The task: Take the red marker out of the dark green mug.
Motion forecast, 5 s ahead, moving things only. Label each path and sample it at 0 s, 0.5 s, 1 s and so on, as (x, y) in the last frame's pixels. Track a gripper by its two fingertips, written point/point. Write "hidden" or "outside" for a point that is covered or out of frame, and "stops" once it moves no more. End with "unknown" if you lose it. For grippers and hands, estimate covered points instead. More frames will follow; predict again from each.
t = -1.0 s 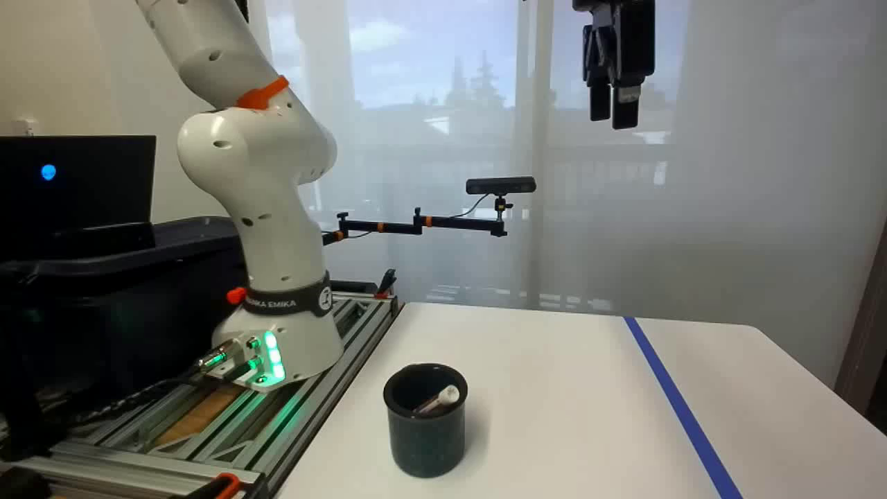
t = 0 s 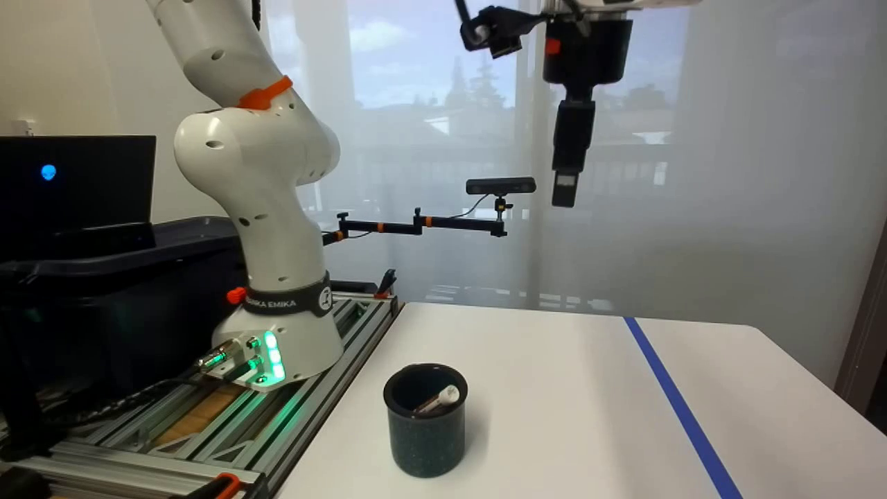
red marker: (428, 408) (428, 408) (428, 408) (428, 408) (428, 408) (428, 408) (428, 408) (428, 408) (430, 406) (434, 402) (446, 378)
gripper: (561, 207)/(566, 180) (489, 268)/(515, 232) (447, 304)/(482, 267) (435, 331)/(474, 294) (437, 364)/(479, 327) (437, 370)/(479, 334) (426, 380)/(471, 344) (431, 398)/(466, 369) (435, 408)/(459, 388) (447, 397)/(458, 387) (453, 369)/(465, 359)

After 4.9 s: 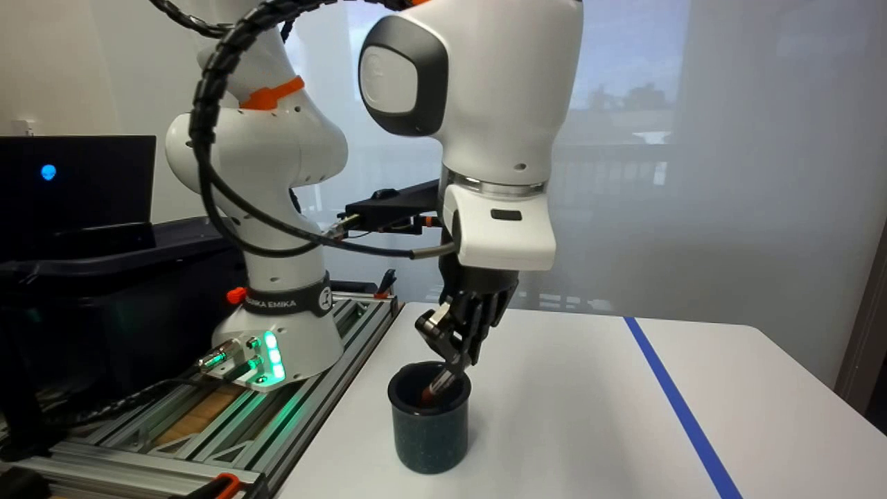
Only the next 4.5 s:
red marker: (442, 381) (468, 358) hidden hidden hidden hidden hidden (516, 475) stops
gripper: (453, 372)/(465, 362) (463, 353)/(477, 341) (487, 356)/(501, 341) (501, 408)/(515, 394) (512, 459)/(526, 445) (516, 496)/(530, 481) outside/(557, 491) (573, 481)/(582, 418) (578, 416)/(564, 368) (578, 378)/(562, 339)

